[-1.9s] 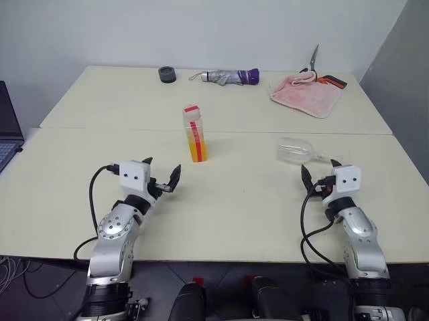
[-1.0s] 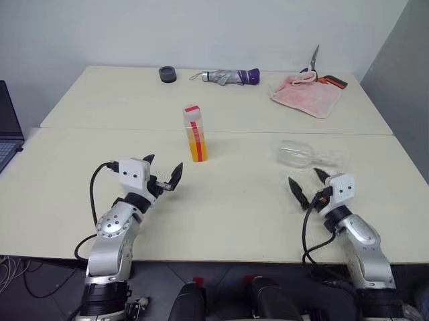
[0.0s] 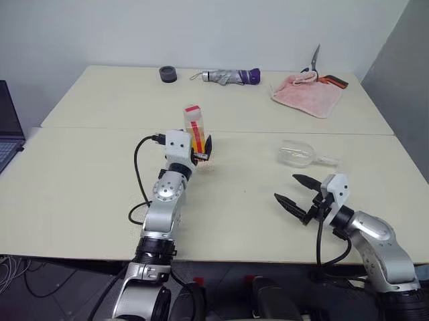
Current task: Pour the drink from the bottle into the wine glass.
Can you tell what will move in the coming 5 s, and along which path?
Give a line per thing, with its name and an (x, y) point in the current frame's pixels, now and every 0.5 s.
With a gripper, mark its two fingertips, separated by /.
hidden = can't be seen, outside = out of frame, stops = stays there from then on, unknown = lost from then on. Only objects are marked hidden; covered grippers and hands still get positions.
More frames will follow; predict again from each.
clear bottle of orange drink: (196, 136) (196, 136) (196, 136) (196, 136) (197, 136) (190, 137) (186, 138) (186, 138) (187, 138) (187, 143) (207, 157)
bottle cap with red stripe: (192, 111) (192, 111) (192, 111) (192, 111) (195, 110) (186, 113) (181, 114) (180, 114) (183, 114) (183, 119) (203, 133)
left gripper: (182, 130)/(210, 134) (180, 123)/(209, 125) (179, 118)/(208, 119) (180, 119)/(208, 120) (185, 120)/(205, 122) (179, 122)/(197, 124) (175, 123)/(202, 128) (173, 121)/(203, 127) (178, 119)/(200, 124) (180, 122)/(199, 127) (208, 135)/(221, 145)
right gripper: (274, 194)/(292, 175) (269, 188)/(286, 167) (268, 186)/(283, 164) (267, 184)/(283, 162) (267, 183)/(283, 162) (265, 185)/(280, 164) (263, 187)/(278, 166) (263, 187)/(278, 166) (263, 187)/(278, 166) (263, 187)/(278, 166) (266, 193)/(282, 173)

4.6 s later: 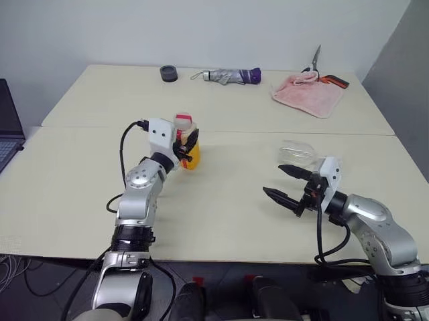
clear bottle of orange drink: (187, 144) (212, 160) (237, 174) (243, 176) (247, 179) (247, 179) (249, 182) (253, 179) (255, 174) stops
bottle cap with red stripe: (183, 120) (208, 136) (239, 150) (246, 155) (252, 159) (252, 159) (254, 162) (258, 159) (260, 154) (264, 154) (264, 156)
left gripper: (180, 123)/(198, 128) (214, 138)/(227, 149) (249, 156)/(254, 171) (254, 159)/(259, 176) (258, 161)/(263, 180) (258, 161)/(264, 180) (261, 166)/(266, 185) (264, 163)/(269, 181) (264, 158)/(269, 176) (266, 158)/(272, 175) (268, 160)/(273, 178)
right gripper: (263, 187)/(278, 166) (267, 195)/(284, 175) (263, 162)/(286, 140) (249, 162)/(270, 139) (235, 161)/(255, 138) (238, 158)/(249, 143) (242, 167)/(247, 150) (245, 166)/(255, 144) (240, 156)/(265, 133) (241, 149)/(263, 134) (246, 155)/(256, 141)

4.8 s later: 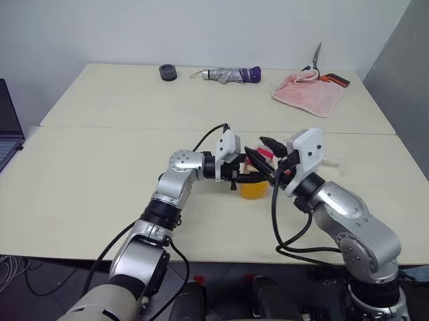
clear bottle of orange drink: (257, 174) (257, 178) (257, 167) (258, 167) (256, 168) (255, 167) stops
bottle cap with red stripe: (264, 154) (265, 158) (263, 145) (265, 146) (263, 147) (260, 146) stops
left gripper: (267, 159)/(272, 176) (269, 163)/(274, 181) (268, 150)/(275, 167) (269, 150)/(275, 167) (268, 152)/(274, 169) (265, 151)/(270, 169) stops
right gripper: (245, 147)/(259, 138) (249, 167)/(251, 146) (243, 148)/(270, 129) (248, 144)/(268, 133) (248, 149)/(258, 136) (249, 160)/(259, 136) (250, 160)/(265, 133) (251, 155)/(269, 130) (252, 151)/(273, 127) (254, 151)/(275, 127) (257, 152)/(277, 128)

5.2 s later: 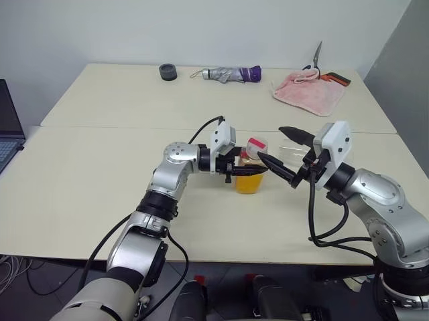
clear bottle of orange drink: (251, 167) (250, 167) (250, 167) (251, 168) (251, 168) (251, 168) (251, 169) (251, 169) (248, 169) (237, 161) (193, 143)
bottle cap with red stripe: (257, 146) (255, 146) (255, 146) (256, 147) (256, 147) (257, 147) (257, 148) (257, 148) (318, 182) (329, 199) hidden
left gripper: (263, 151)/(268, 169) (262, 151)/(267, 168) (262, 151)/(267, 169) (263, 152)/(268, 169) (263, 152)/(268, 169) (263, 152)/(268, 170) (263, 152)/(268, 171) (263, 152)/(268, 171) (260, 154)/(265, 172) (247, 145)/(253, 160) (194, 125)/(206, 134)
right gripper: (257, 152)/(278, 128) (262, 150)/(284, 126) (262, 150)/(284, 126) (266, 160)/(285, 137) (264, 161)/(282, 137) (247, 160)/(263, 133) (245, 150)/(254, 135) (245, 151)/(253, 135) (307, 180)/(319, 173) (314, 189)/(335, 179) (263, 176)/(283, 157)

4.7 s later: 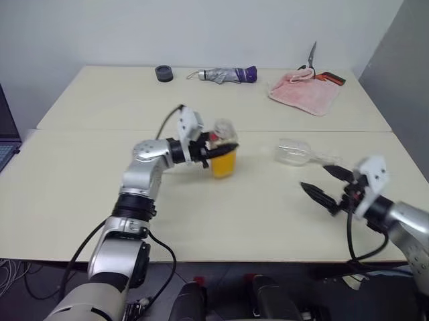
clear bottle of orange drink: (223, 150) (173, 139) (138, 131) (135, 133) stops
clear wine glass: (309, 155) (309, 155) (309, 155) (309, 155) (309, 155) (309, 155) (309, 155) (307, 155) (252, 131) (210, 125) (211, 138)
left gripper: (229, 132)/(239, 144) (170, 120)/(185, 127) (129, 113)/(153, 118) (126, 125)/(157, 130) (147, 143)/(175, 154) (193, 159)/(211, 181) (229, 168)/(238, 199) (231, 167)/(240, 198) (204, 164)/(218, 189) (179, 160)/(197, 180) (174, 149)/(193, 170)
right gripper: (300, 183)/(322, 167) (238, 172)/(256, 150) (193, 164)/(209, 139) (203, 170)/(219, 144) (249, 177)/(268, 151) (289, 174)/(311, 152) (309, 167)/(331, 146) (318, 159)/(325, 150) (258, 144)/(263, 140) (208, 142)/(217, 140) (207, 153)/(216, 151)

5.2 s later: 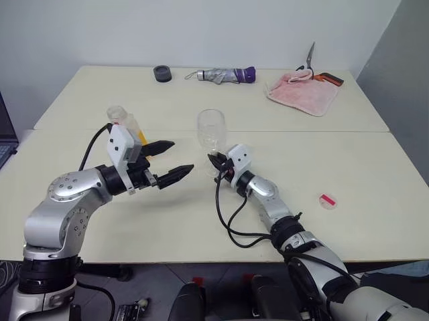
clear bottle of orange drink: (135, 133) (135, 133) (135, 133) (135, 133) (135, 133) (135, 133) (135, 133) (135, 133) (164, 117) (190, 100) (195, 97)
left gripper: (175, 143)/(194, 165) (175, 140)/(194, 163) (154, 154)/(177, 170) (132, 168)/(160, 178) (114, 148)/(145, 155) (114, 133)/(144, 139) (118, 127)/(145, 132) (122, 123)/(143, 128) (155, 106)/(174, 113) (191, 86)/(204, 102) (202, 82)/(210, 99)
right gripper: (207, 154)/(217, 152) (202, 166)/(221, 152) (218, 181)/(235, 161) (233, 196)/(248, 171) (240, 205)/(252, 175) (240, 204)/(251, 175) (236, 203)/(248, 173) (234, 202)/(246, 170) (235, 185)/(251, 154) (235, 163)/(256, 135) (239, 161)/(260, 134)

